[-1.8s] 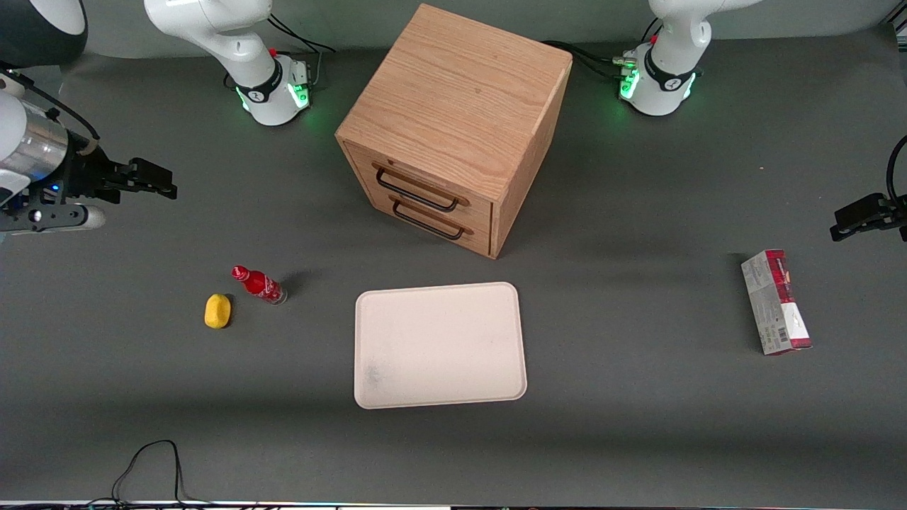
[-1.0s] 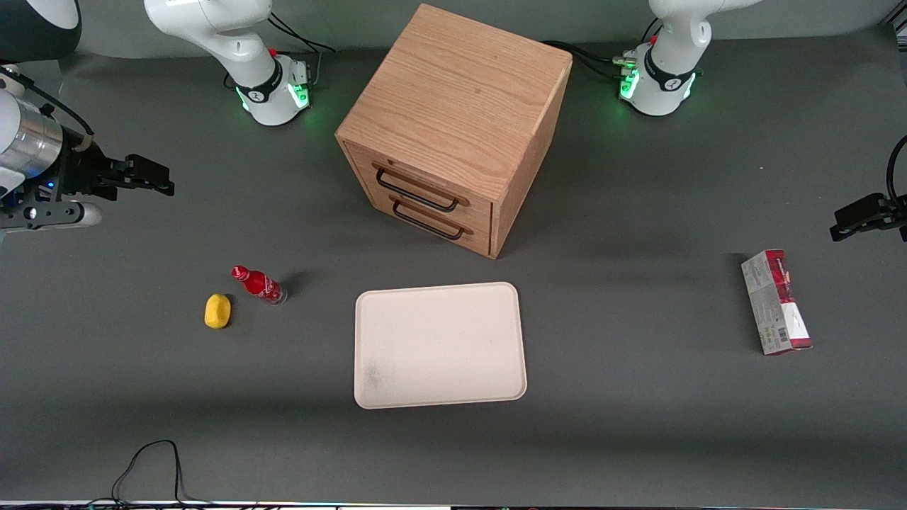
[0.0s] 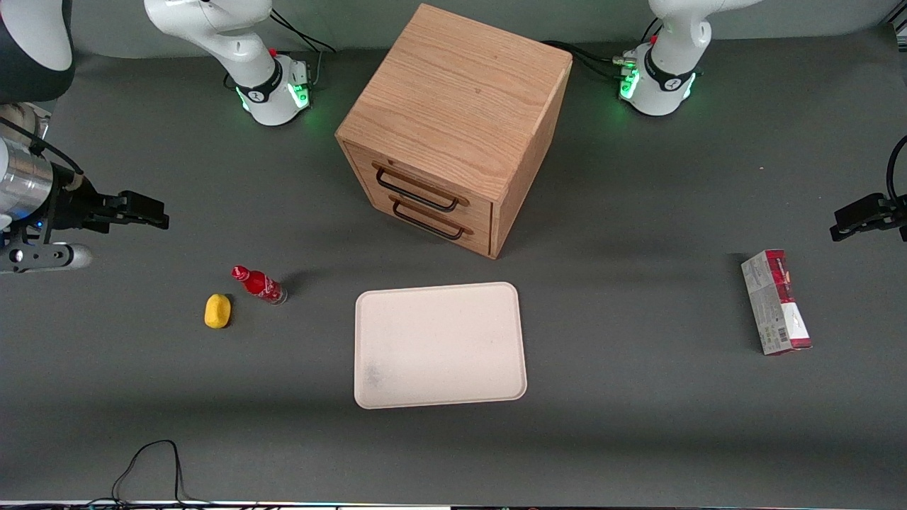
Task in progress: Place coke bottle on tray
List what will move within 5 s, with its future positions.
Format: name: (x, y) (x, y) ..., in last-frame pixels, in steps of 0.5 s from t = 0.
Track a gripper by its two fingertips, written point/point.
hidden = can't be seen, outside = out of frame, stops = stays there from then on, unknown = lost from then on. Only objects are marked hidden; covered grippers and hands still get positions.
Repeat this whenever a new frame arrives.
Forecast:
red coke bottle: (261, 285) (261, 285) (261, 285) (261, 285) (261, 285) (261, 285) (261, 285) (258, 284) (250, 282) (225, 269) (206, 256)
gripper: (112, 228)/(167, 224) (122, 238)/(175, 236) (173, 286)/(221, 284) (207, 299)/(250, 298) (222, 292)/(262, 291) (224, 275)/(264, 274) (229, 273)/(263, 272) (241, 273)/(254, 273) (229, 269)/(243, 269) (195, 253)/(210, 252) (159, 228)/(176, 227)

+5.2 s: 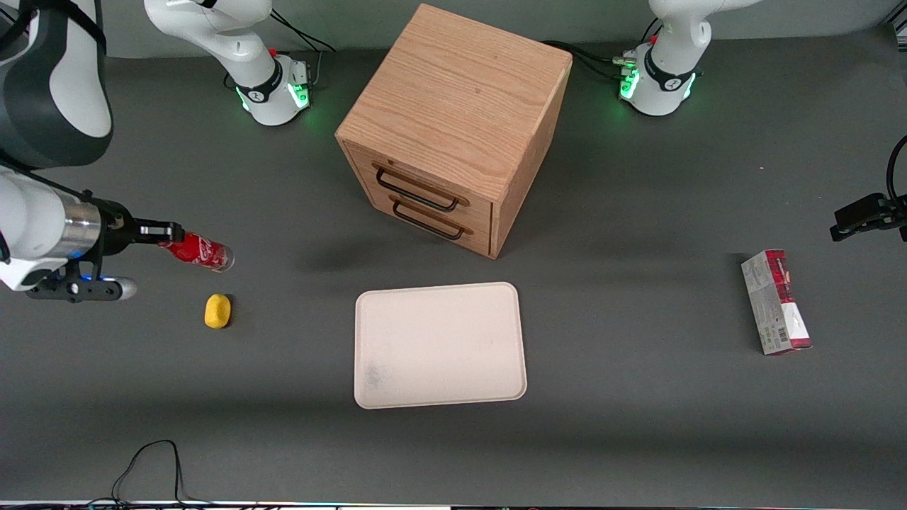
red coke bottle: (198, 251) (261, 275) (323, 302) (343, 347) (353, 369) (356, 376) (359, 377) (363, 374) (367, 374) (370, 375) (371, 380)
gripper: (165, 235)/(182, 235) (231, 260)/(247, 262) (297, 285)/(312, 289) (324, 330)/(337, 336) (334, 354)/(346, 362) (340, 357)/(352, 365) (343, 358)/(354, 365) (349, 355)/(359, 364) (357, 354)/(367, 364) (360, 356)/(369, 366) (351, 349)/(375, 376)

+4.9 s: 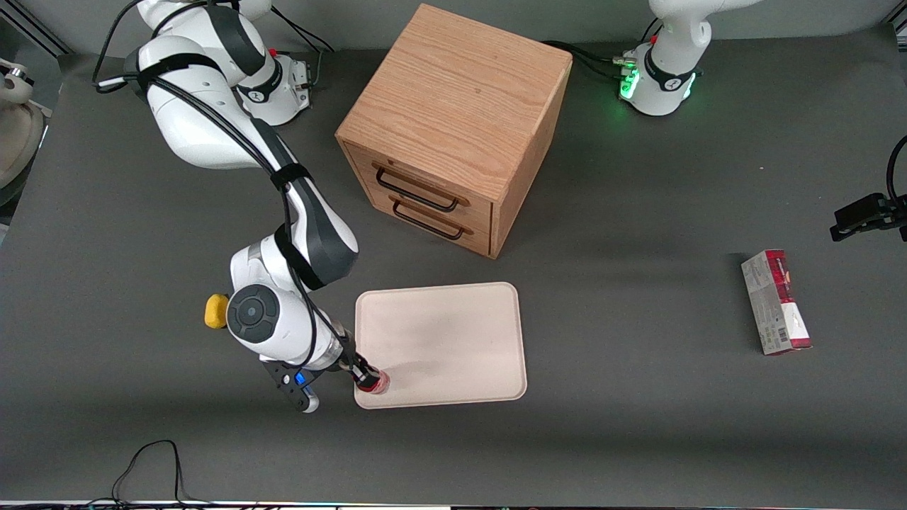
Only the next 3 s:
gripper: (354, 351)/(373, 374) (349, 346)/(375, 378) (346, 349)/(373, 381) (318, 326)/(352, 356) (263, 292)/(306, 309) (170, 233)/(219, 231) (116, 198)/(168, 192)

